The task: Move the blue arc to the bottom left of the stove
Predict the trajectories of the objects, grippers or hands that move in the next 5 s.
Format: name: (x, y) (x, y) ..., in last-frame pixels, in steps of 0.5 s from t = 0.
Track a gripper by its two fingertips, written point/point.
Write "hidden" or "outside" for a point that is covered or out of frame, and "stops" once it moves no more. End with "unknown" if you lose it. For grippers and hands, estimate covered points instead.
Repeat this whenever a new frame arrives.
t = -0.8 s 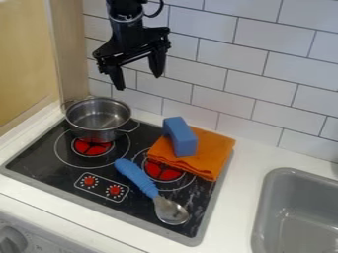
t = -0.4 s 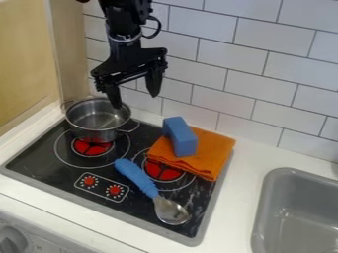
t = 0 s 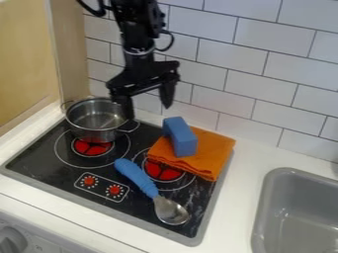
blue arch block: (180, 136) (180, 136) (185, 136) (187, 136) (189, 131) (187, 100) (144, 97) (95, 105) (59, 122) (46, 139) (44, 141)
black robot gripper: (130, 119)/(167, 108) (154, 125)/(190, 115) (170, 139)/(205, 132) (171, 143)/(202, 136) (173, 139)/(201, 134) (169, 107)/(199, 102) (125, 107)/(156, 97) (76, 118)/(106, 104) (41, 135)/(71, 119) (29, 151)/(57, 134) (29, 154)/(57, 136)

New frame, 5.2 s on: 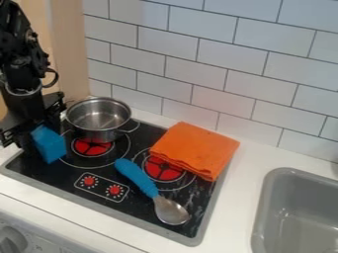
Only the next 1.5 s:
black robot gripper: (30, 154)/(58, 137) (31, 151)/(65, 129) (35, 141)/(69, 122) (38, 130)/(73, 115)

